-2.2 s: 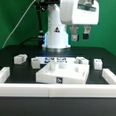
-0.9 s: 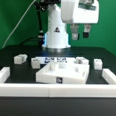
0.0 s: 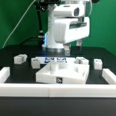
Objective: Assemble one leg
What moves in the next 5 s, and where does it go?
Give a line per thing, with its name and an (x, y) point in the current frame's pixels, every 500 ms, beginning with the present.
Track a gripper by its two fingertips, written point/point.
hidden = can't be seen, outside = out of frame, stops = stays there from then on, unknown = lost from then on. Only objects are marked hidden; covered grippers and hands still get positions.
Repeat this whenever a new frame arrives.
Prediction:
white square tabletop: (64, 73) (64, 73) (64, 73) (64, 73) (64, 73) (63, 73) (62, 74) (62, 75) (65, 76) (73, 77) (83, 77)
gripper: (69, 55)/(77, 51) (69, 60)/(74, 55) (69, 61)/(73, 56) (73, 68)/(77, 63) (71, 71)/(75, 65) (73, 69)/(74, 67) (73, 68)/(73, 68) (68, 68)/(68, 68) (68, 68)/(68, 68) (75, 70)/(75, 70) (84, 71)/(84, 71)

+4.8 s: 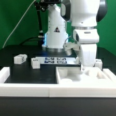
white square tabletop: (82, 77) (85, 77) stops
gripper: (81, 71)/(81, 71) (85, 71)/(85, 70) (86, 73)/(84, 69) (86, 74)/(83, 68) (87, 63)/(86, 59) (85, 62)/(88, 58) (87, 63)/(100, 60) (88, 63)/(104, 61) (91, 62)/(107, 61) (90, 62)/(106, 61) (90, 60)/(106, 60)

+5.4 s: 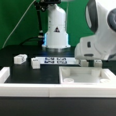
white table leg with tags: (98, 64) (98, 64) (98, 64) (97, 61) (97, 55) (96, 48) (98, 53) (100, 51) (103, 49) (100, 52) (100, 53)
gripper: (90, 62)/(106, 62) (91, 66)/(106, 66) (91, 66)/(104, 66) (94, 66)/(101, 66) (94, 60)/(101, 60) (93, 48)/(101, 48) (94, 56)/(102, 56) (96, 46)/(104, 46) (100, 41)/(108, 40) (97, 43)/(105, 42) (96, 44)/(104, 44)

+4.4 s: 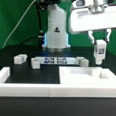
white table leg with tags: (100, 51) (99, 53) (105, 53) (107, 56) (108, 59) (108, 65) (107, 68) (107, 69) stops
gripper: (97, 44)/(105, 43) (96, 44)/(104, 44) (99, 44)/(108, 43) (104, 46)/(113, 46) (105, 50)/(114, 49) (105, 56)/(114, 55) (103, 61)/(112, 60) (104, 61)/(112, 60) (98, 61)/outside (99, 61)/outside (101, 61)/outside

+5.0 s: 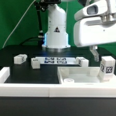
gripper: (101, 61)/outside (100, 62)/outside (99, 64)/outside (104, 64)/(115, 62) (104, 64)/(114, 63) (102, 63)/(112, 64) (104, 63)/(112, 64) (106, 62)/(112, 65) (101, 64)/outside (97, 65)/outside (96, 66)/outside

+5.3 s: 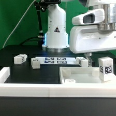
gripper: (94, 67)/(115, 65) (100, 66)/(110, 65) (102, 66)/(113, 66) (105, 66)/(113, 67) (106, 66)/(111, 67) (103, 65)/outside (97, 65)/outside (98, 66)/outside (96, 66)/outside (101, 66)/(112, 66) (102, 66)/(111, 67)

